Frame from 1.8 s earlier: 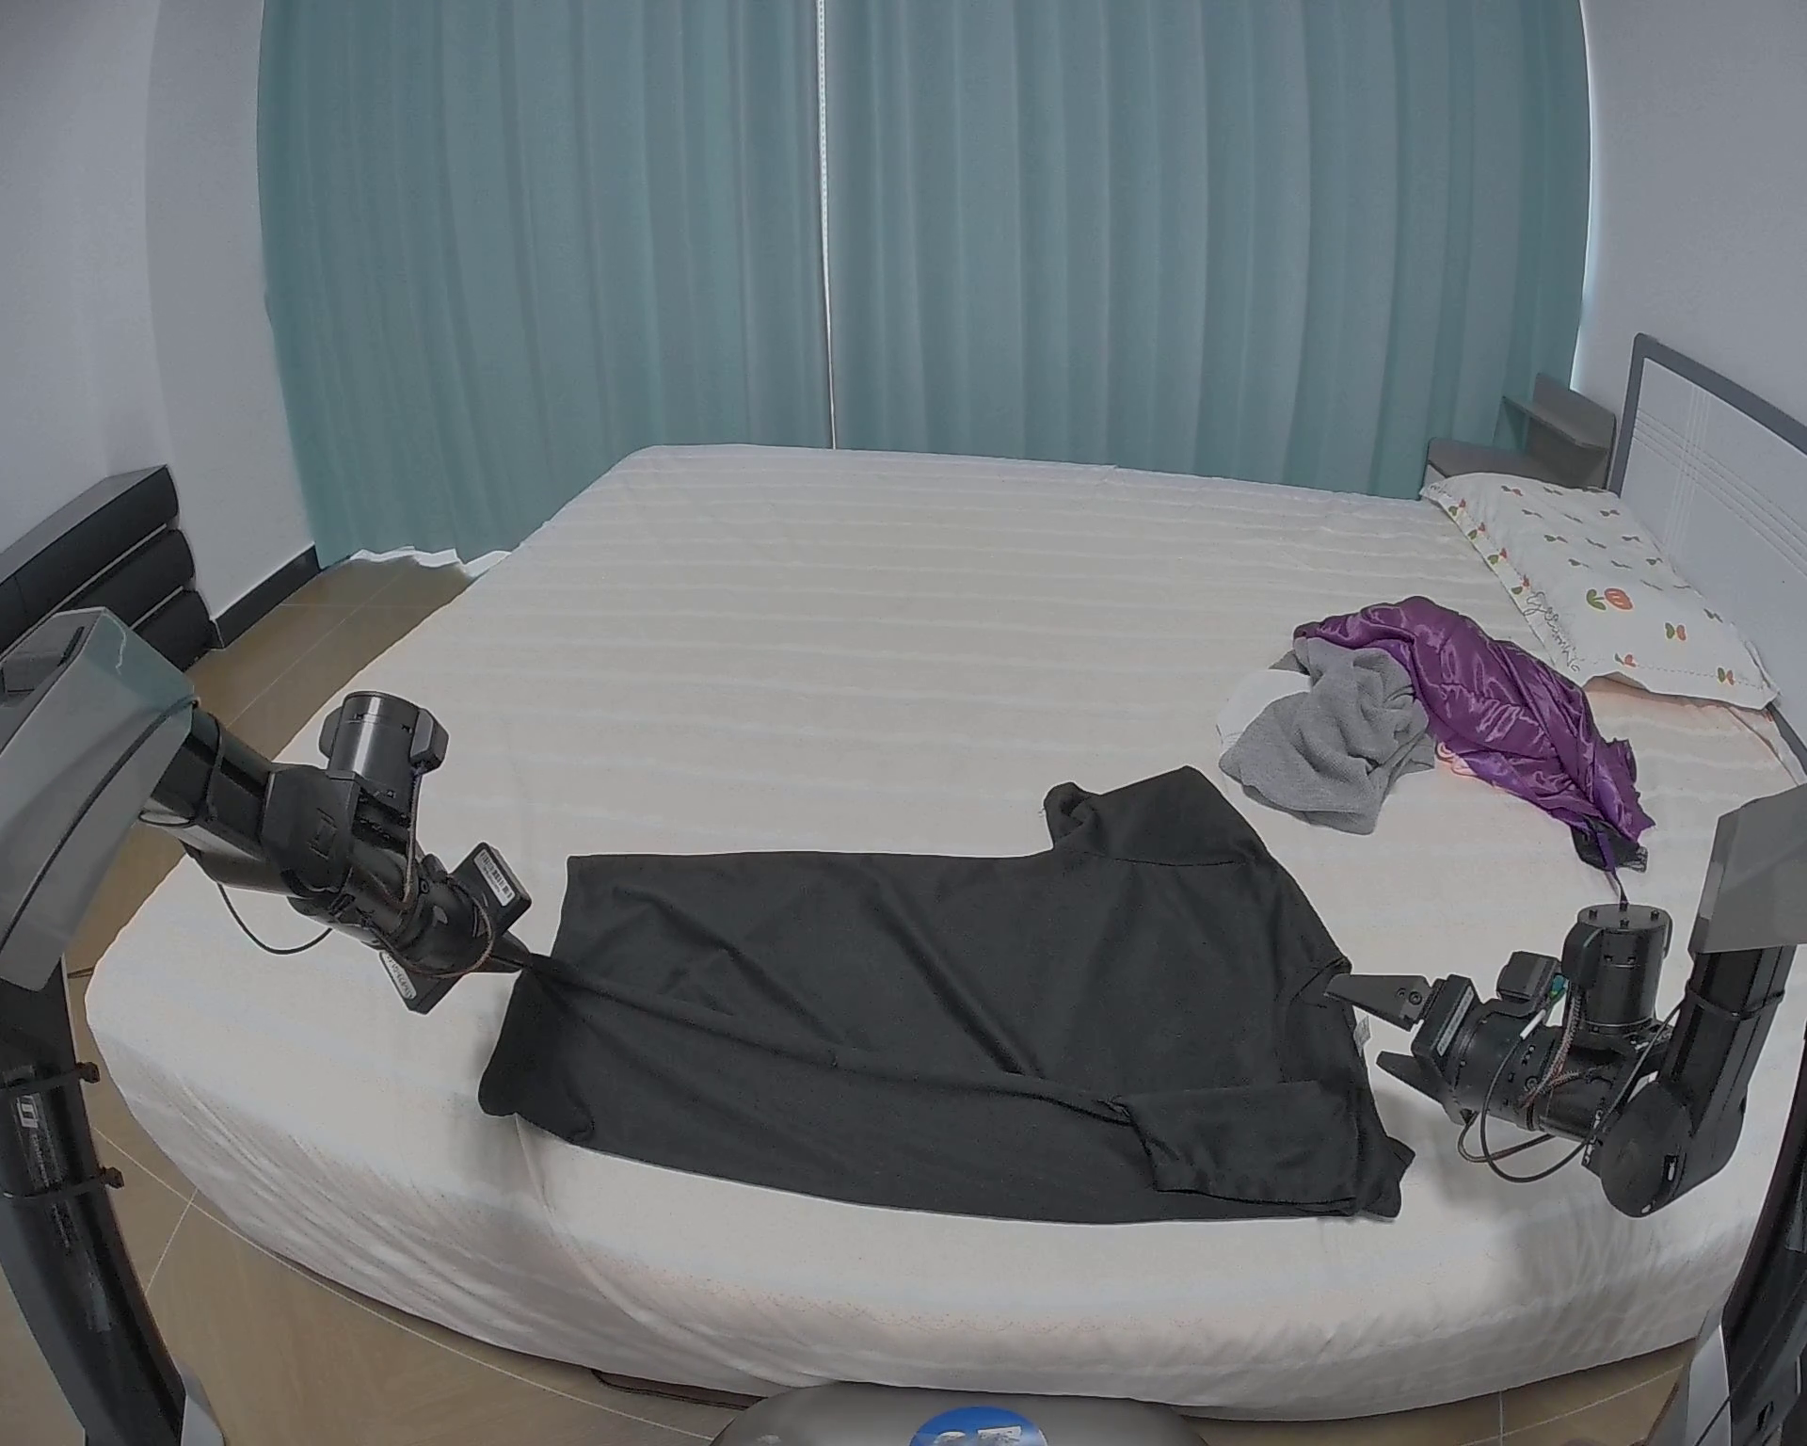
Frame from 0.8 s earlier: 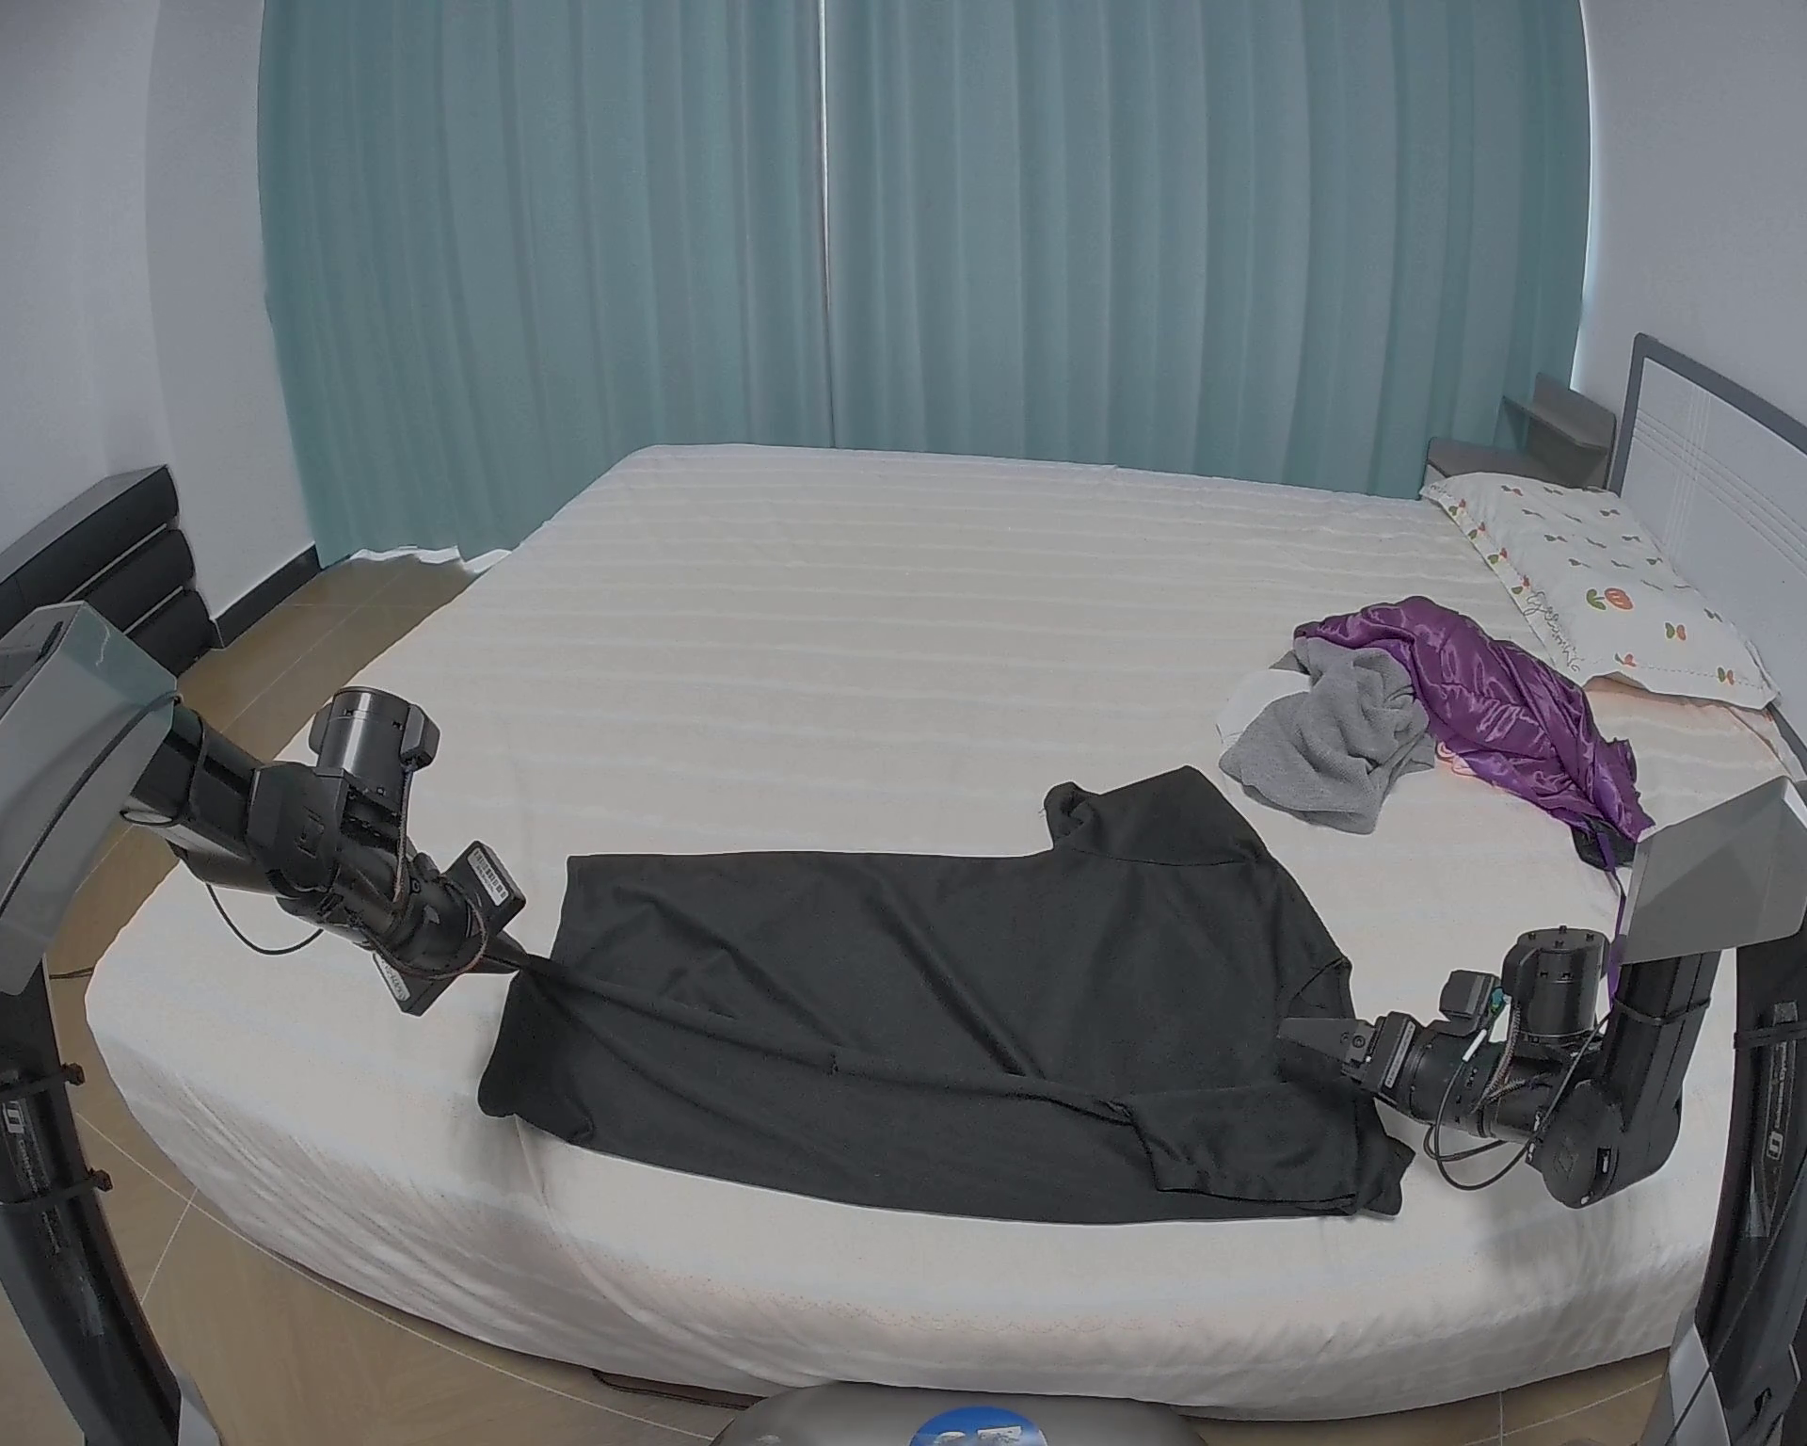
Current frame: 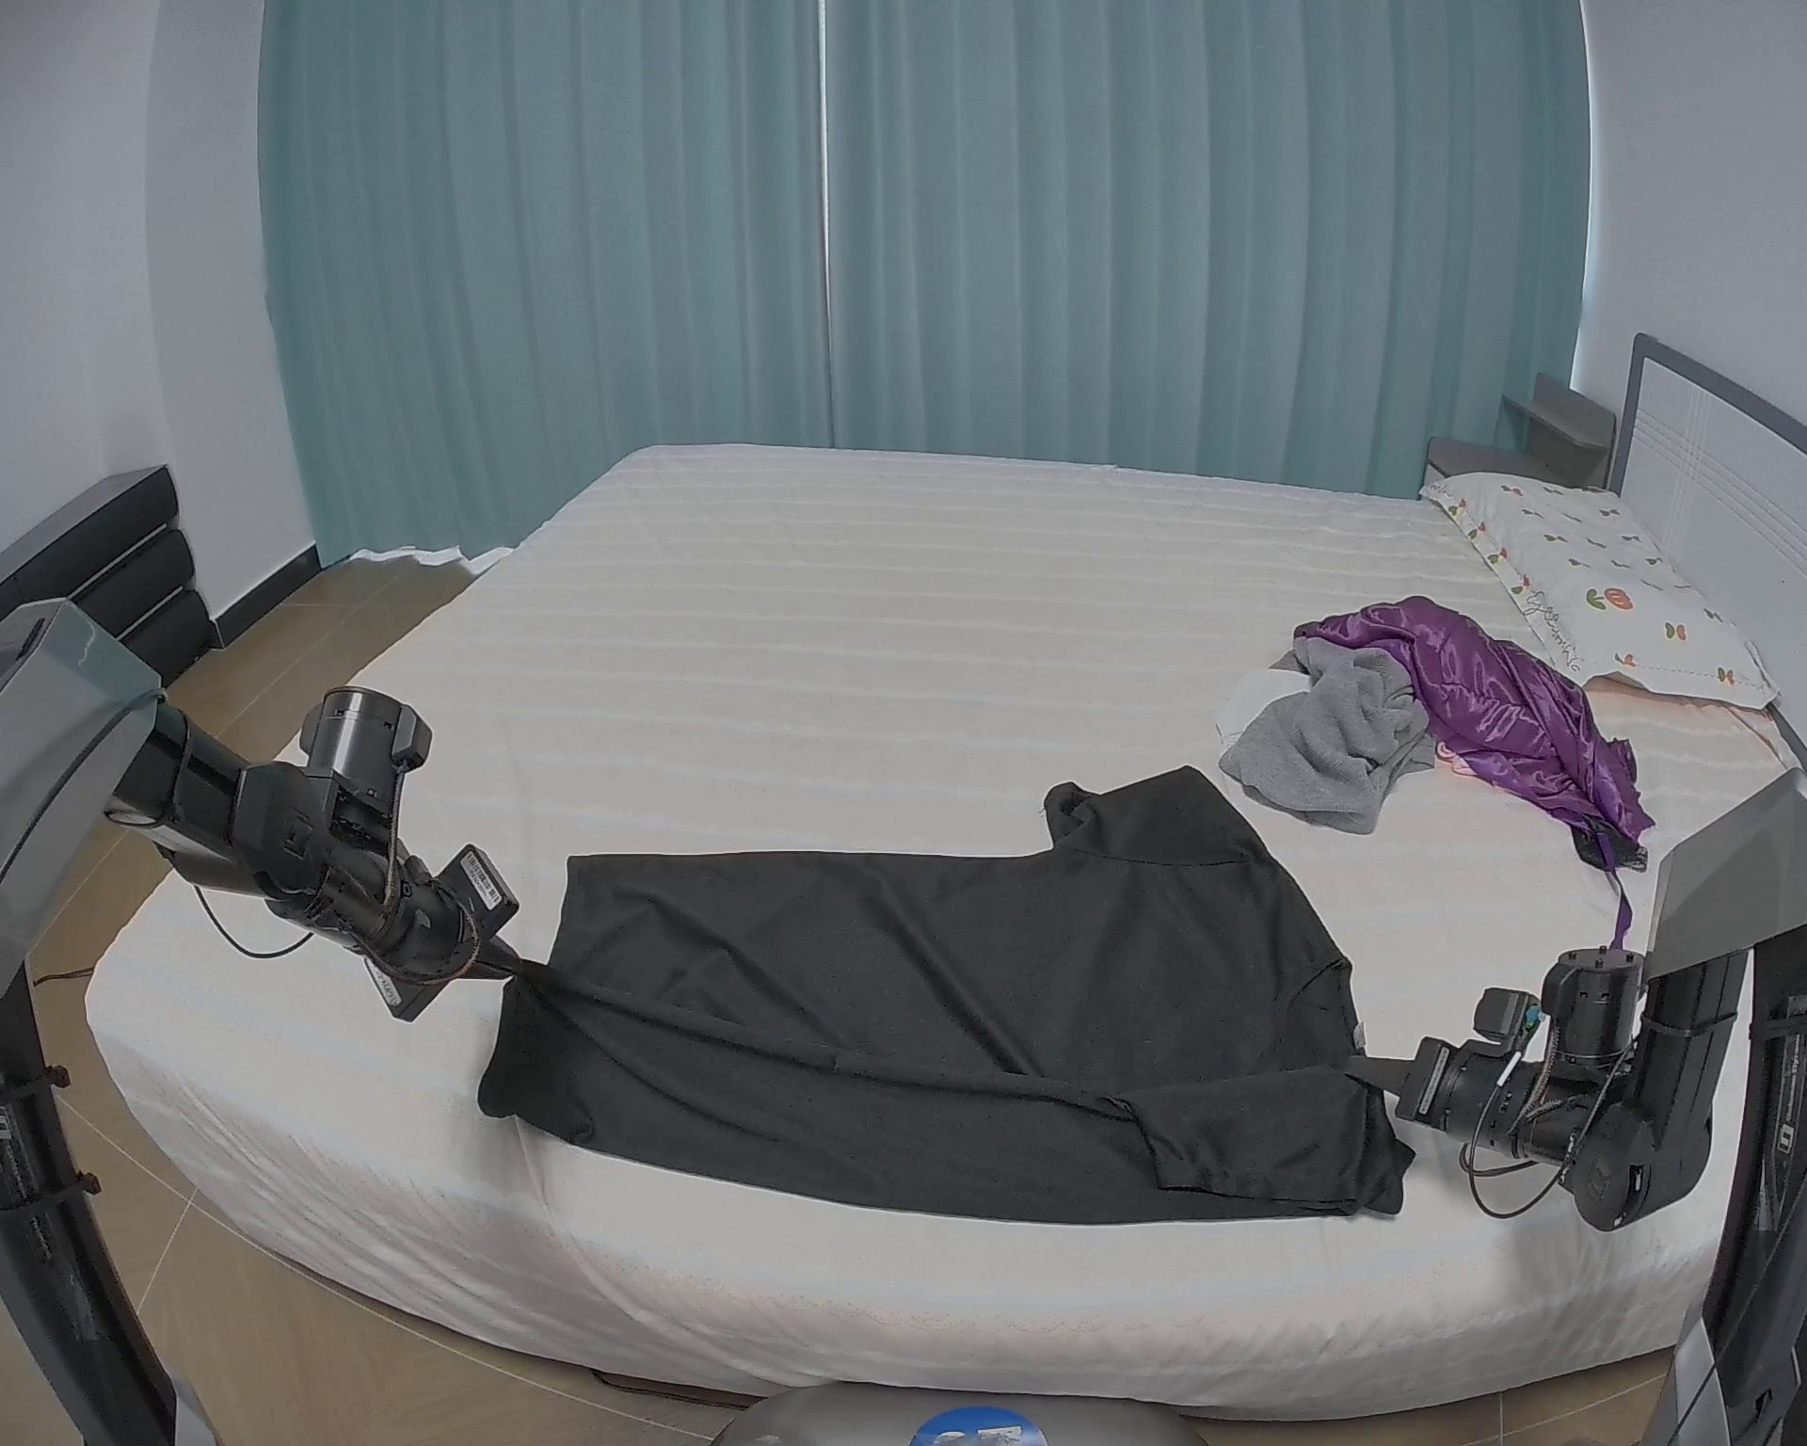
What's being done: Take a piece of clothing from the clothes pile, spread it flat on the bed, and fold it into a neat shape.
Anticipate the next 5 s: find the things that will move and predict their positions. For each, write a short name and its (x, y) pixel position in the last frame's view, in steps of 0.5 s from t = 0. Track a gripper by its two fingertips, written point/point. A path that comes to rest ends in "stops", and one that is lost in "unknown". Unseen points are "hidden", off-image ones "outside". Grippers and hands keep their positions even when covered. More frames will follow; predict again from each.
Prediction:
robot's left gripper: (509, 965)/(513, 960) (488, 988)/(493, 983) (444, 1012)/(449, 1006) (423, 1008)/(427, 1002) (420, 1034)/(424, 1029) (405, 1081)/(410, 1075) (411, 1103)/(416, 1098) (469, 1045)/(473, 1040) (492, 1027)/(497, 1022) (511, 1034)/(516, 1029) (475, 1068)/(557, 975)
robot's right gripper: (1351, 1066)/(1355, 1067) (1380, 1066)/(1383, 1067) (1428, 1033)/(1430, 1035) (1441, 1013)/(1443, 1015) (1448, 1036)/(1450, 1038) (1445, 1108)/(1449, 1110) (1441, 1142)/(1444, 1143) (1408, 1068)/(1411, 1069) (1378, 1038)/(1381, 1040) (1351, 1035)/(1354, 1037) (1331, 995)/(1386, 1050)

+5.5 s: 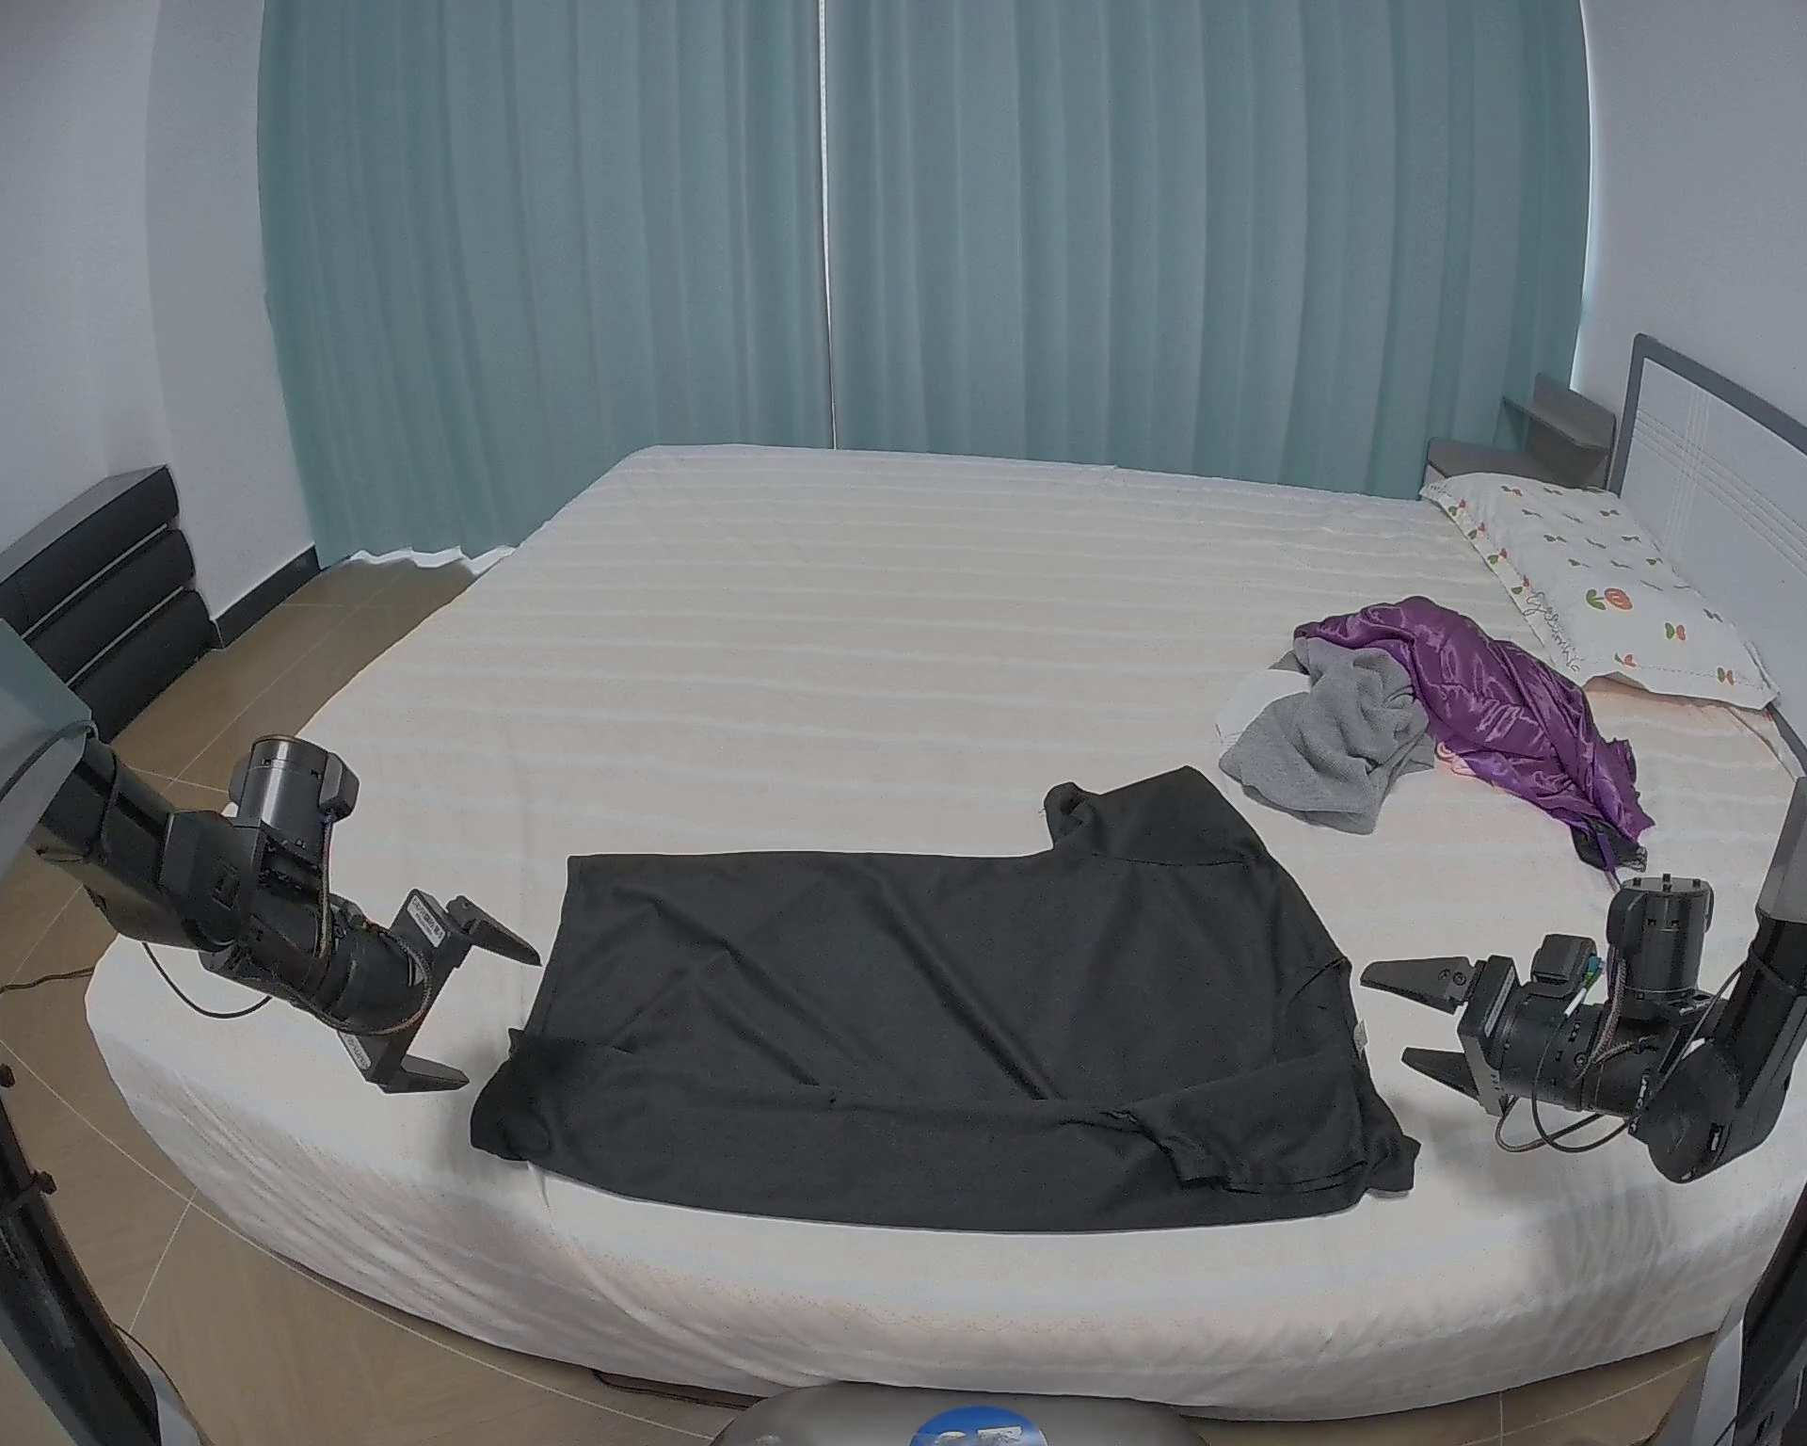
black T-shirt: (971, 1028) (996, 1030) (1014, 1039) (987, 1041) (956, 1049) (952, 1052) (952, 1053) (952, 1074) stops
robot's left gripper: (464, 1073)/(533, 959) (468, 1084)/(534, 969) (476, 1088)/(545, 974) (495, 1077)/(564, 960) (514, 938)/(575, 824) (556, 865)/(626, 792) (535, 897)/(600, 827) (522, 898)/(589, 827) (534, 897)/(599, 828) (541, 904)/(602, 842) (555, 853)/(558, 849)
robot's right gripper: (1368, 976)/(1409, 1054) (1366, 993)/(1406, 1072) (1361, 997)/(1401, 1074) (1361, 996)/(1402, 1073) (1351, 999)/(1397, 1074) (1332, 1016)/(1381, 1090) (1324, 1028)/(1374, 1101) (1323, 1033)/(1373, 1105) (1314, 1038)/(1366, 1108) (1310, 1036)/(1362, 1106) (1269, 902)/(1329, 973)

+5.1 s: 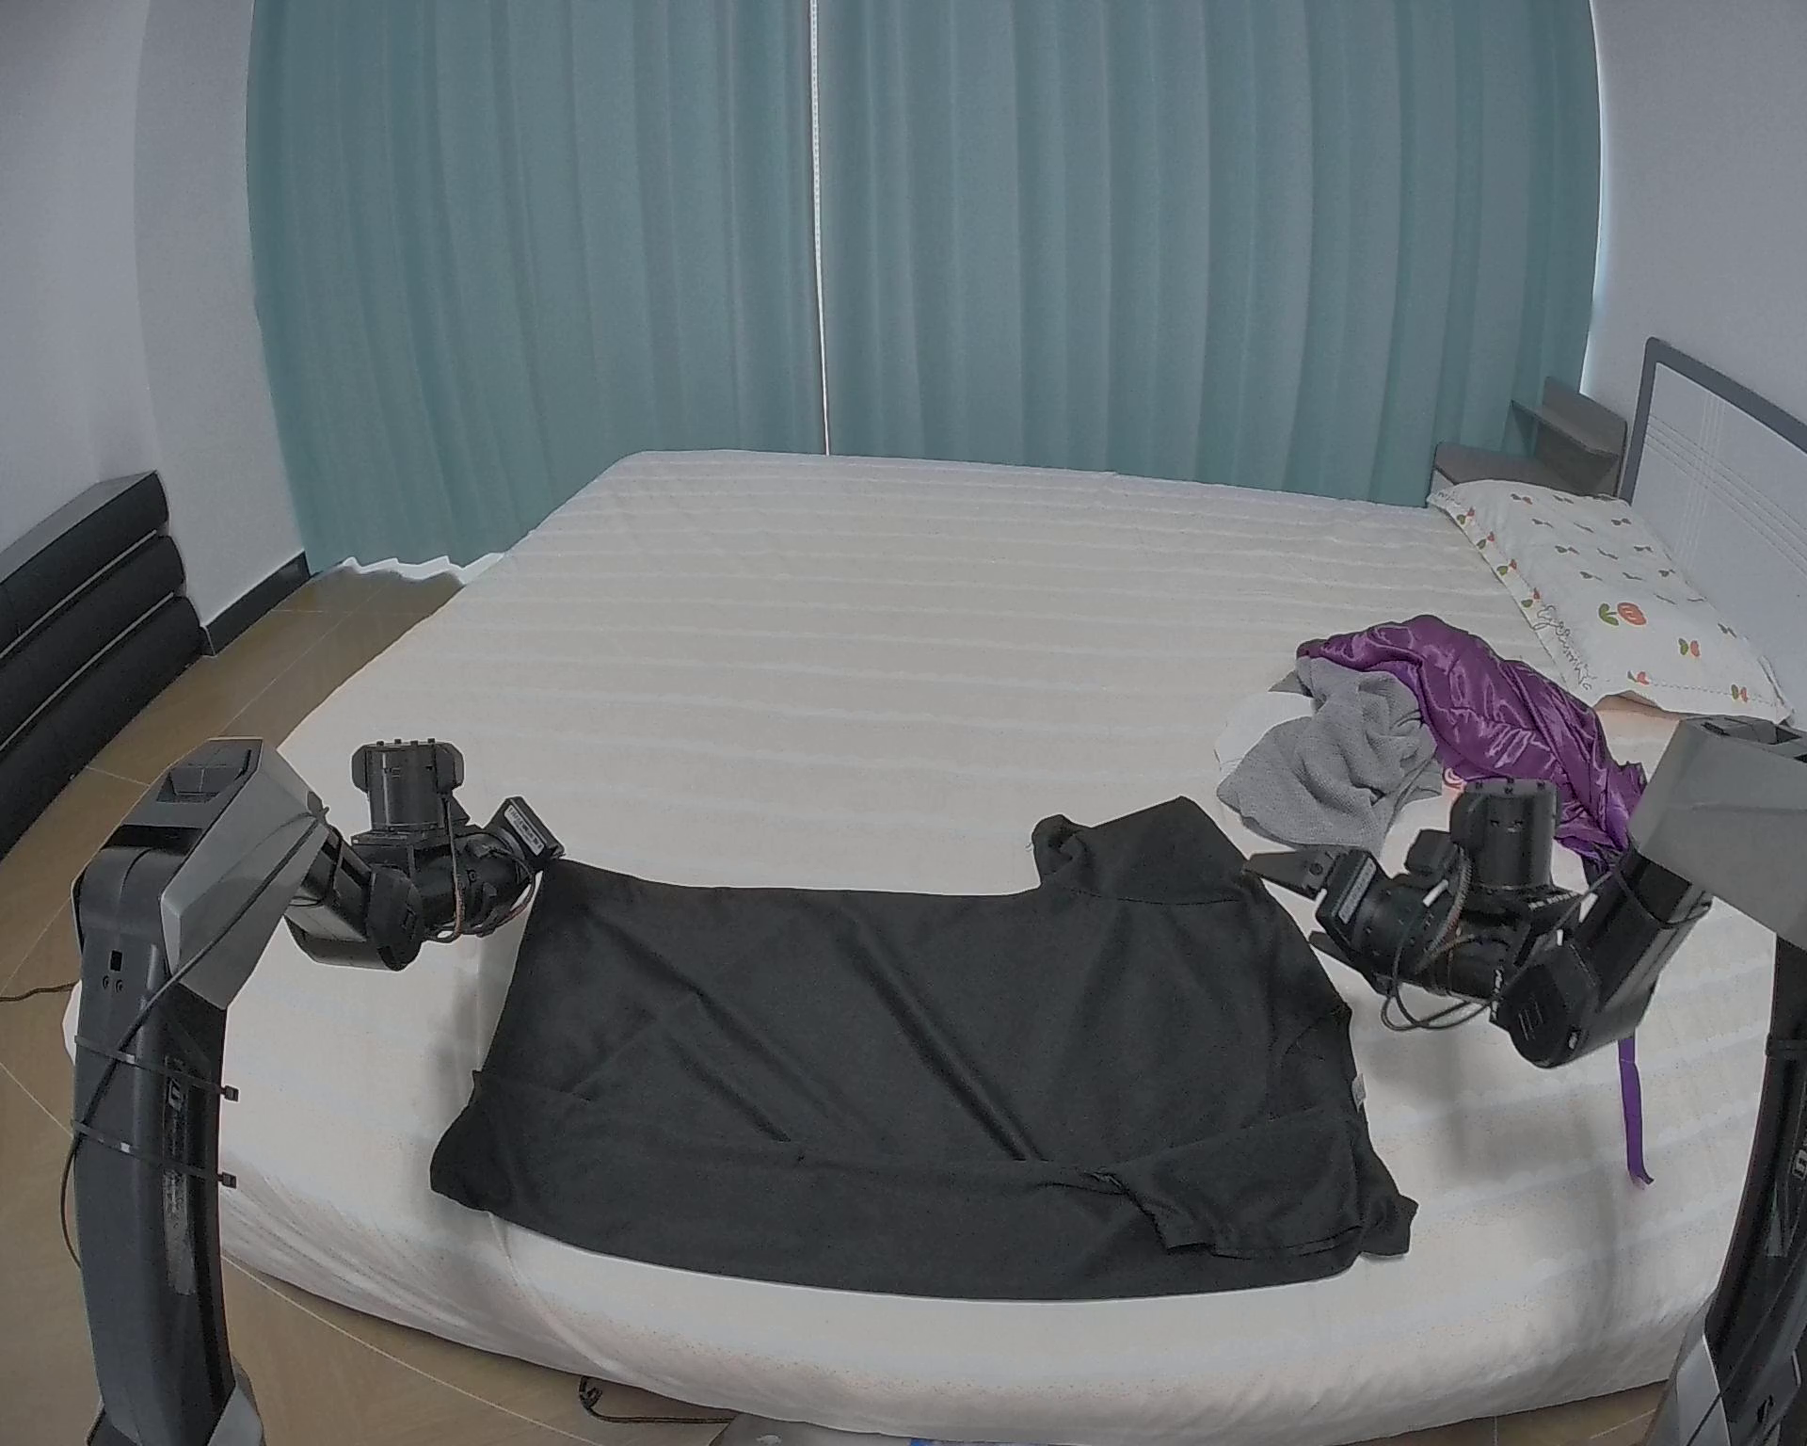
black T-shirt: (949, 1076) (949, 1076) (949, 1076) (945, 1068) (940, 1048) (940, 1039) (944, 1045) (946, 1054) (946, 1060) (946, 1070) (944, 1096)
robot's left gripper: (553, 850)/(556, 846) (549, 854)/(552, 850) (543, 856)/(547, 851) (539, 849)/(542, 845) (513, 826)/(516, 822) (511, 820)/(514, 815) (520, 830)/(523, 825) (522, 846)/(525, 841) (527, 850)/(530, 846) (521, 854)/(525, 849) (508, 893)/(512, 889)
robot's right gripper: (1251, 869)/(1313, 940) (1183, 782)/(1257, 841) (1193, 821)/(1243, 855) (1236, 835)/(1240, 837) (1267, 797)/(1271, 800) (1288, 786)/(1292, 789) (1299, 803)/(1302, 807) (1304, 816)/(1308, 819) (1314, 826)/(1317, 830) (1324, 852)/(1327, 856) (1347, 917)/(1350, 920)

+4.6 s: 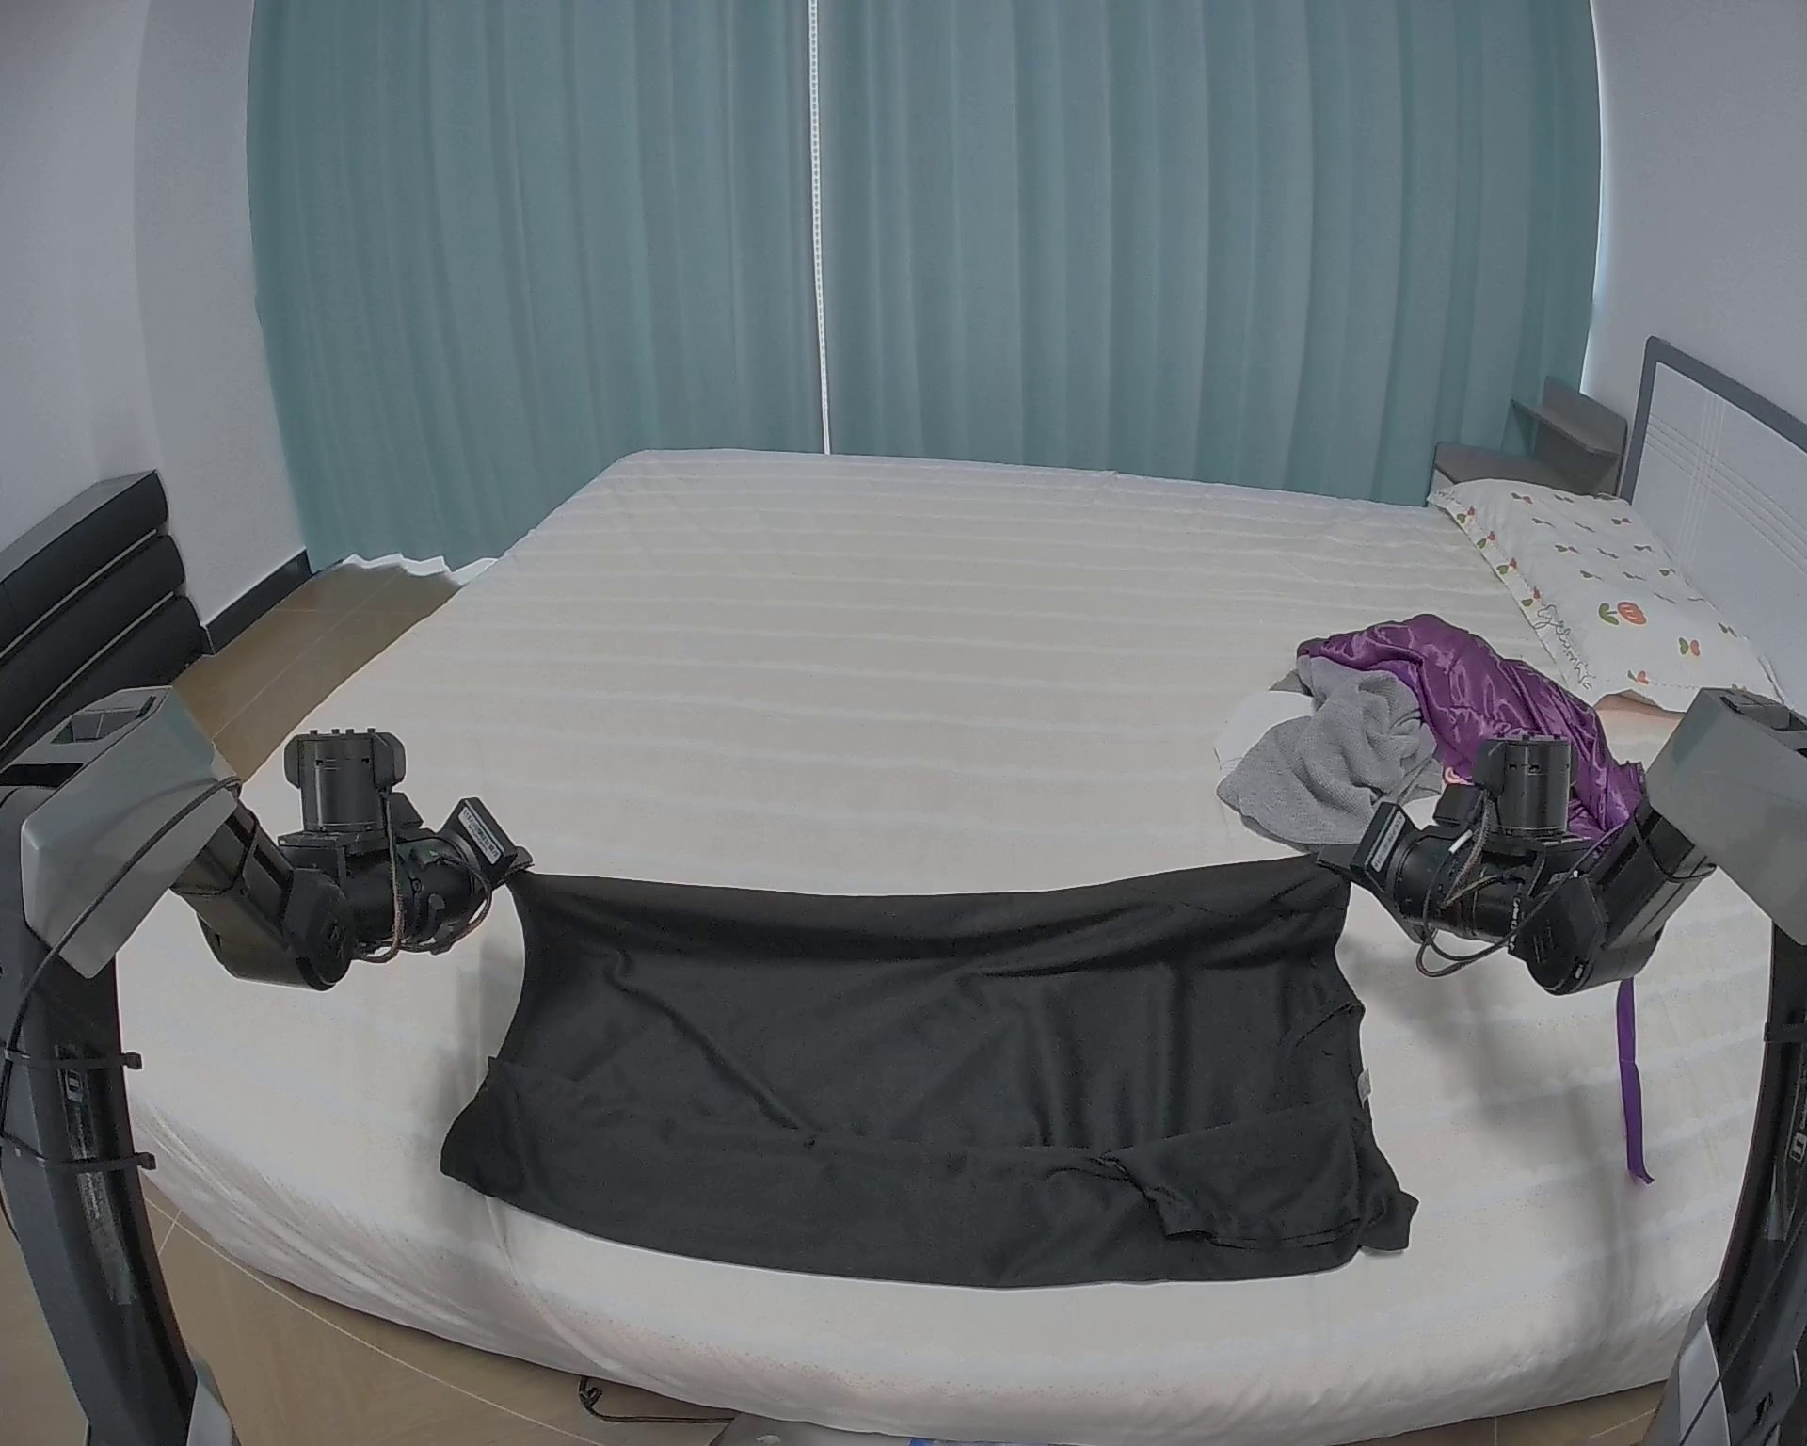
black T-shirt: (946, 1073) (943, 1101) (940, 1118) stops
robot's left gripper: (521, 860)/(524, 855) (506, 912)/(510, 907) (485, 981)/(489, 977) (485, 1025)/(489, 1022) (455, 1064)/(526, 1000) (487, 970)/(554, 897) (528, 963)/(547, 945) (510, 953)/(514, 949) stops
robot's right gripper: (1328, 858)/(1332, 862) (1348, 933)/(1352, 936) (1349, 999)/(1353, 1002) (1344, 1055)/(1348, 1058) (1310, 1031)/(1377, 1072) (1303, 935)/(1358, 1000) (1298, 944)/(1353, 1008) (1294, 944)/(1352, 1008) (1283, 949)/(1340, 1010) (1328, 974)/(1332, 980) (1340, 976)/(1344, 981)

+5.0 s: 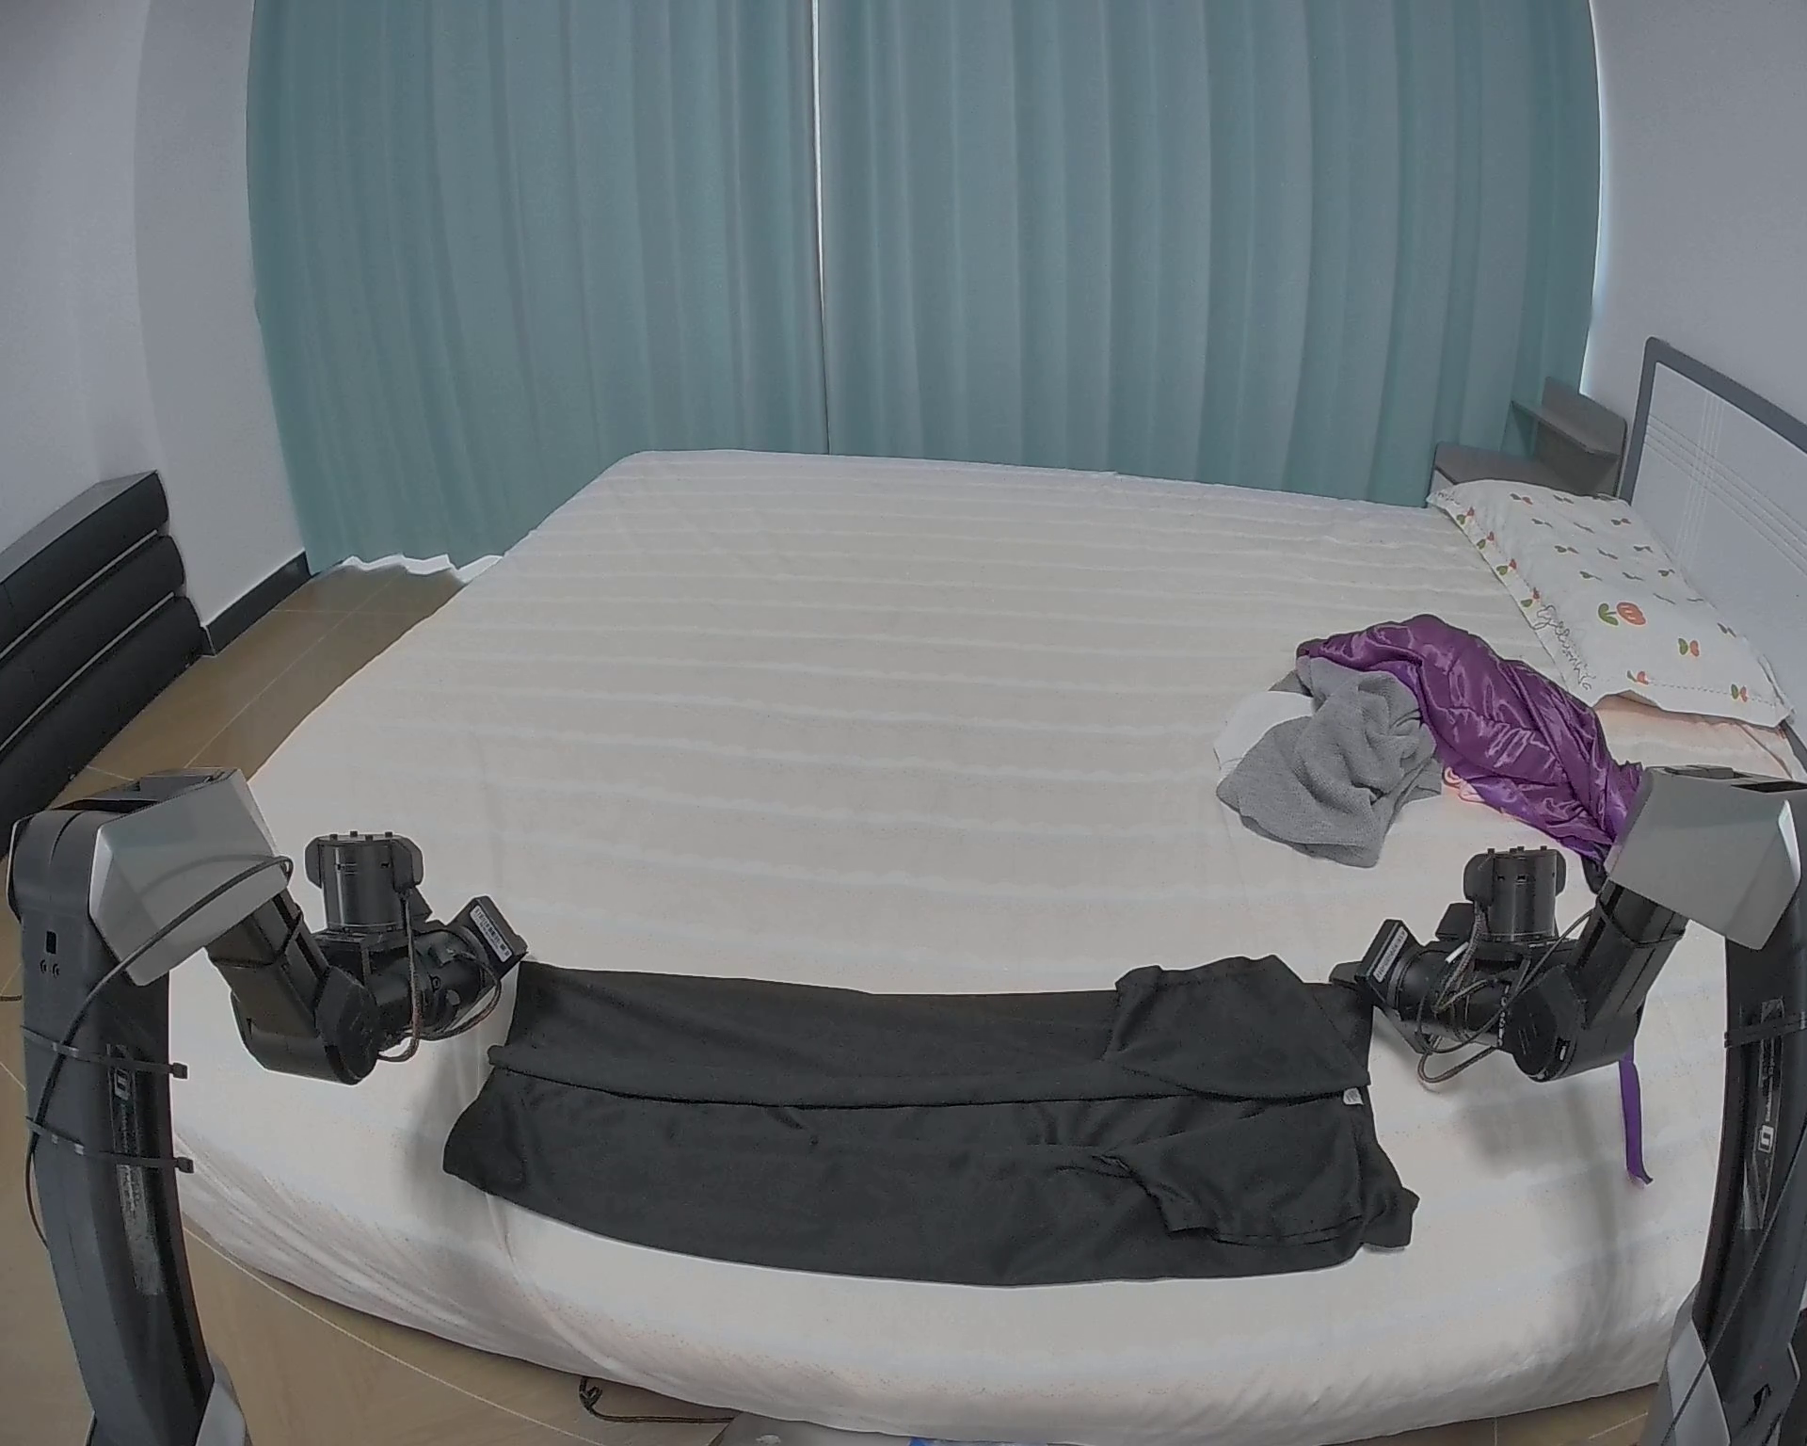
black T-shirt: (940, 1118) (937, 1121) (937, 1094) (937, 1068) (937, 1036) stops
robot's left gripper: (516, 945)/(520, 941) (484, 979)/(548, 910) (454, 1037)/(516, 951) (458, 1090)/(517, 997) (454, 1095)/(511, 1003) (453, 1104)/(511, 1013) (456, 1119)/(519, 1030) (458, 1162)/(534, 1086) (466, 1124)/(538, 1042) (475, 1098)/(480, 1092) (471, 1100)/(478, 1091)
robot's right gripper: (1340, 976)/(1344, 981) (1324, 945)/(1380, 1017) (1351, 971)/(1405, 1052) (1367, 1014)/(1414, 1103) (1363, 1042)/(1410, 1130) (1363, 1049)/(1411, 1136) (1350, 1066)/(1400, 1152) (1339, 1085)/(1391, 1170) stops

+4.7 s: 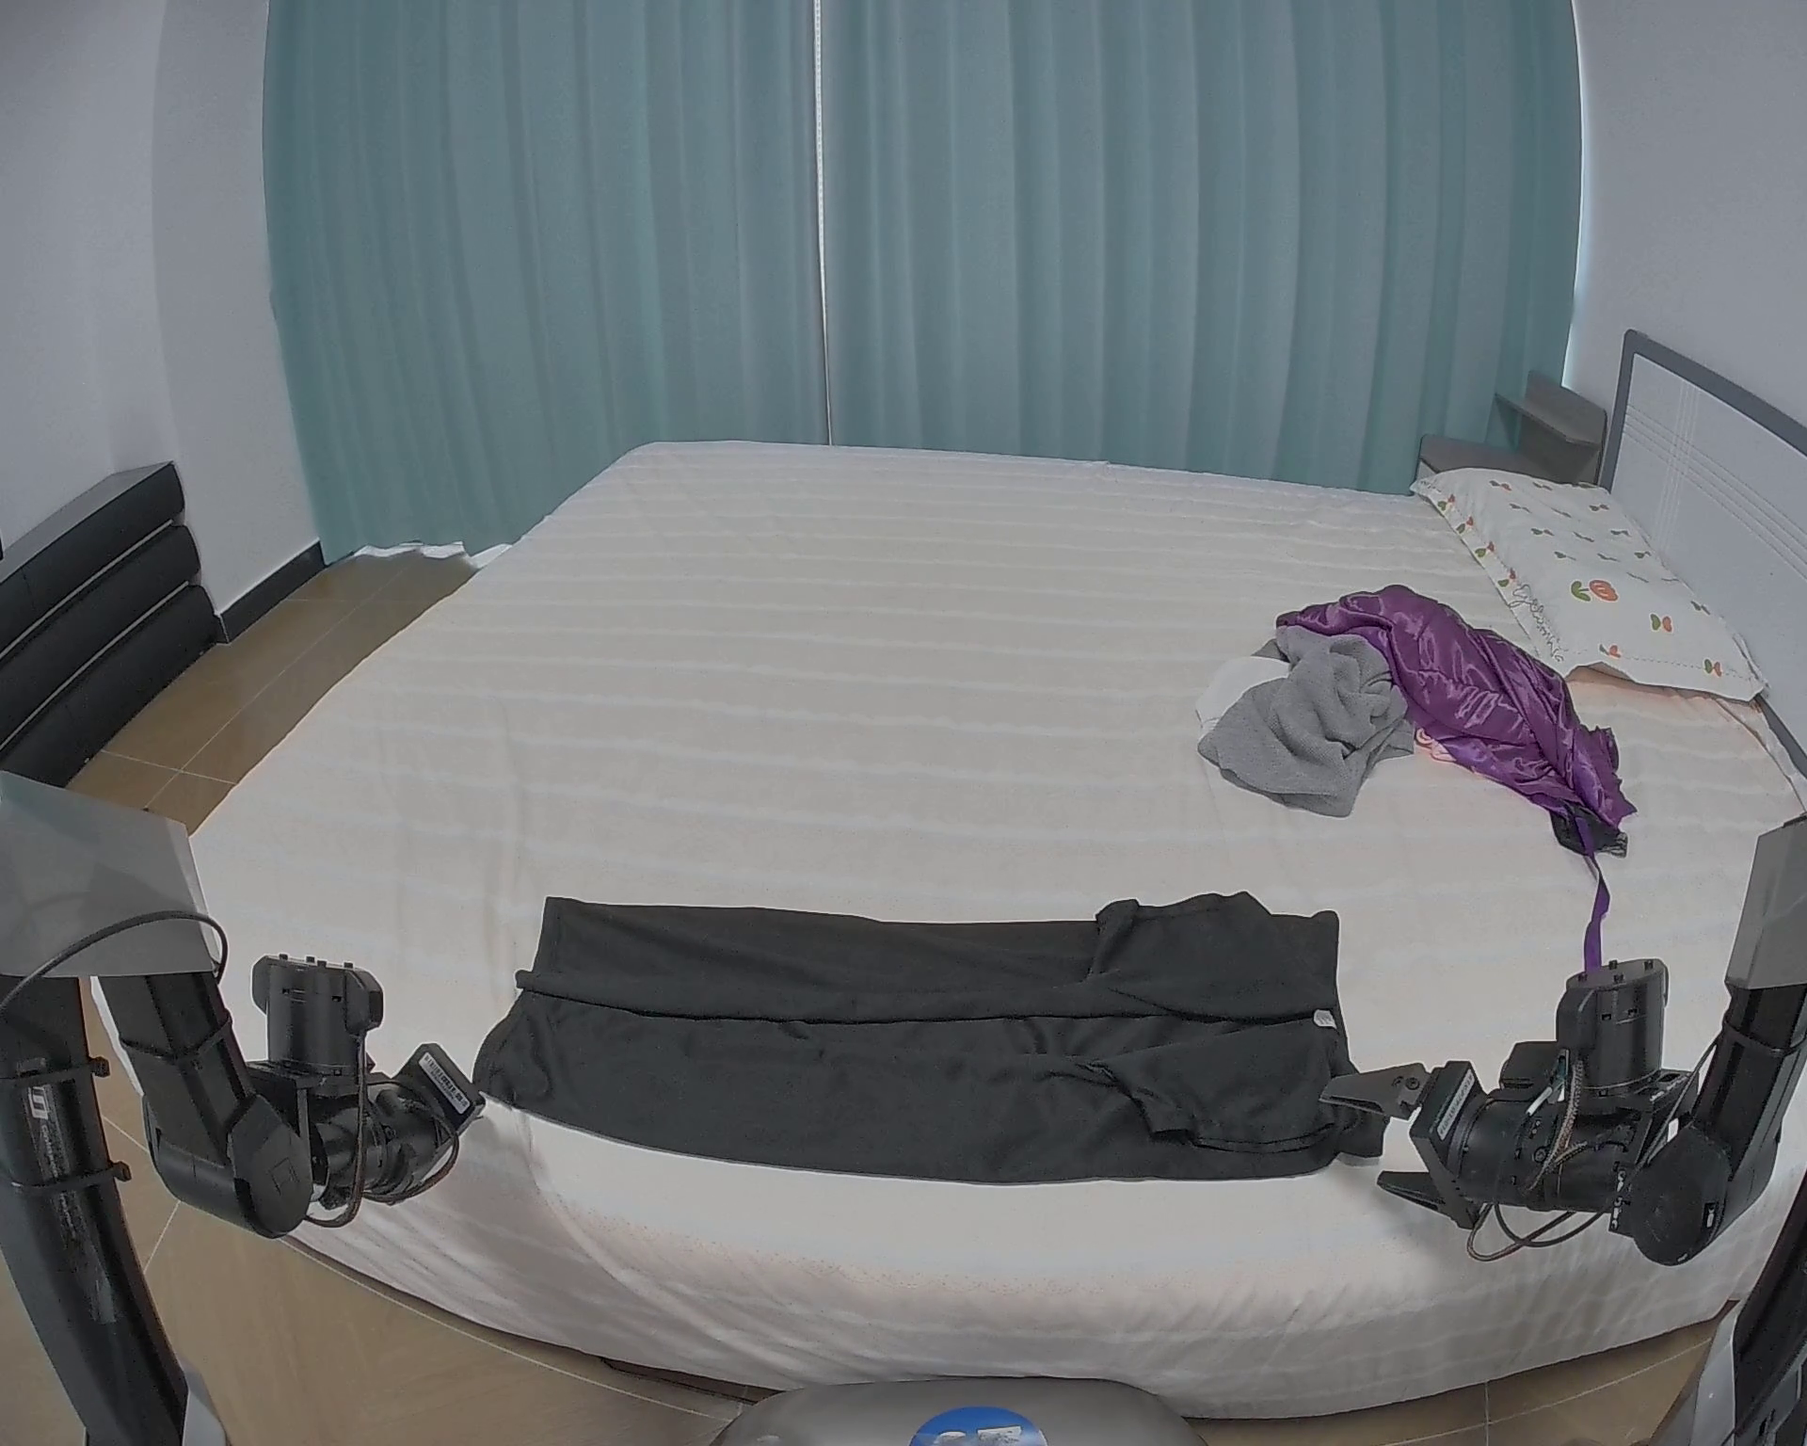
robot's left gripper: (470, 1110)/(474, 1105) (458, 1112)/(509, 1051) (469, 1088)/(518, 1032) (475, 1073)/(478, 1068) (451, 1097)/(500, 1033) (485, 994)/(550, 911) (496, 1000)/(562, 935) (503, 983)/(507, 979) stops
robot's right gripper: (1330, 1093)/(1384, 1177) (1325, 1096)/(1379, 1180) (1323, 1096)/(1378, 1180) (1323, 1098)/(1378, 1181) (1324, 1096)/(1379, 1179) (1325, 1091)/(1380, 1174) (1325, 1076)/(1378, 1159) (1338, 1048)/(1390, 1132) (1319, 998)/(1375, 1073) (1280, 1003)/(1340, 1064) (1314, 1025)/(1318, 1028)

